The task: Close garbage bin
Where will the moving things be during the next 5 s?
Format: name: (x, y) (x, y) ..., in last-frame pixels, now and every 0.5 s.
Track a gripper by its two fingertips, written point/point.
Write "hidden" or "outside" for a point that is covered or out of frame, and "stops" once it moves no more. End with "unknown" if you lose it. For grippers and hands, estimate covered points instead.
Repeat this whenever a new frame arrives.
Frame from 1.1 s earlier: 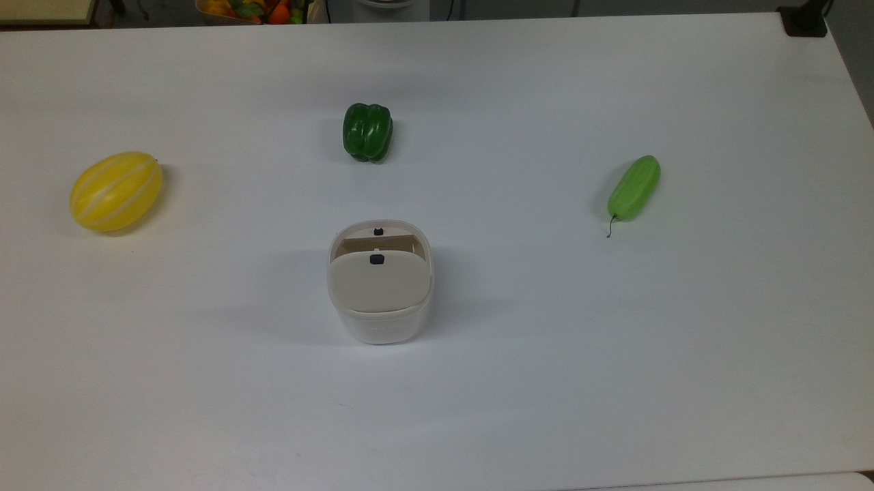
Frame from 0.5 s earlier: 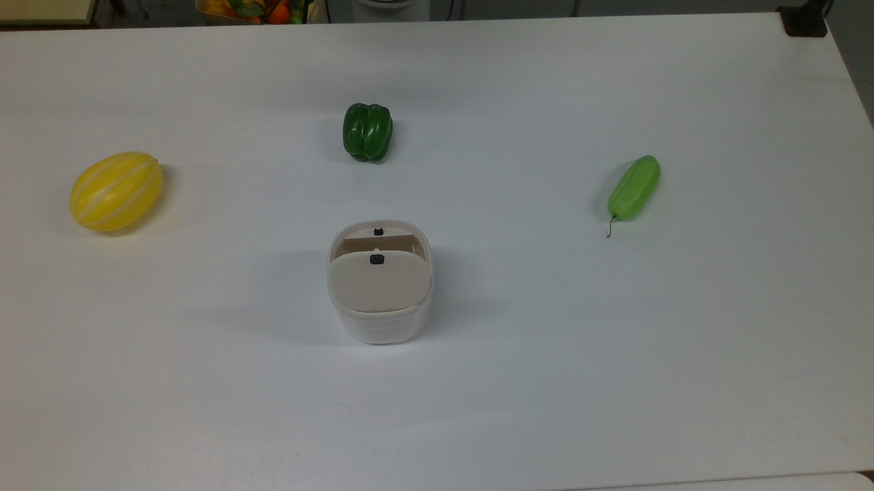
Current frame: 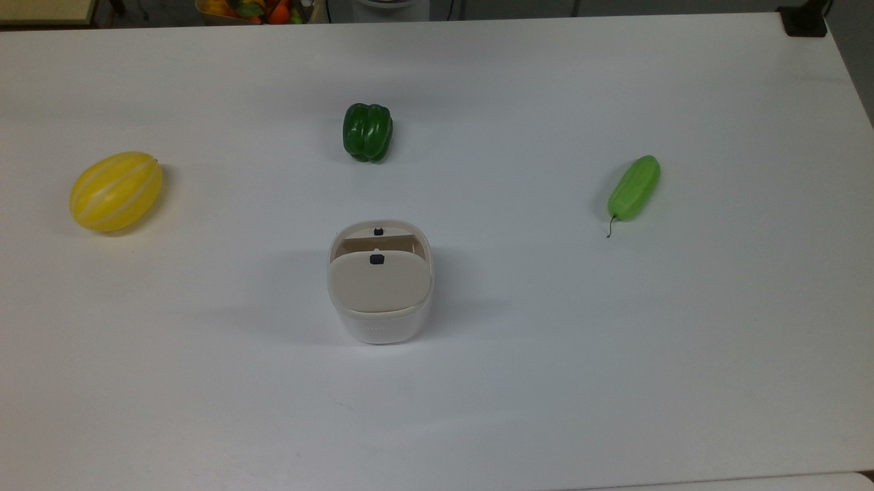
gripper: (242, 9)/(308, 21) (249, 31)/(313, 42) (289, 71)/(304, 73) (301, 122)/(302, 122) (313, 185)/(314, 185) (360, 256)/(361, 256) (364, 274)/(365, 274) (379, 262)/(380, 262) (386, 248)/(387, 248) stops

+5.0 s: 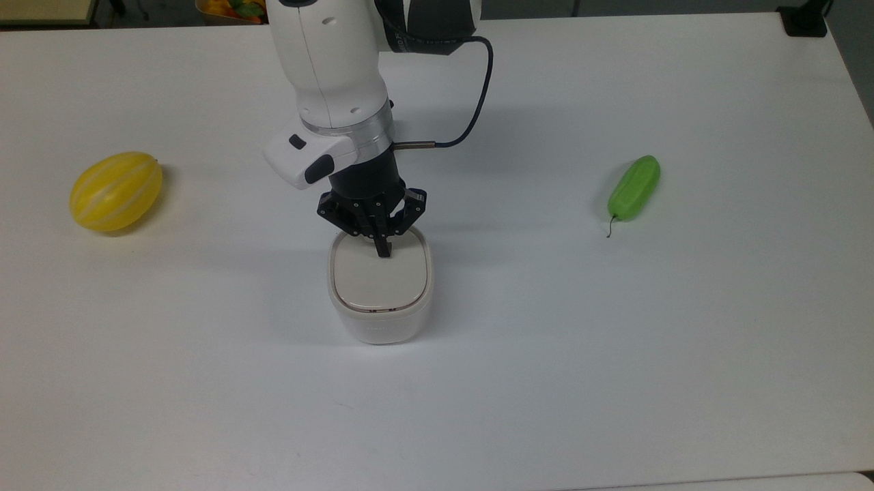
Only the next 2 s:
gripper: (388, 253)/(388, 253) (381, 241)/(382, 241) (343, 162)/(345, 162) (286, 68)/(331, 69) (258, 13)/(330, 17)

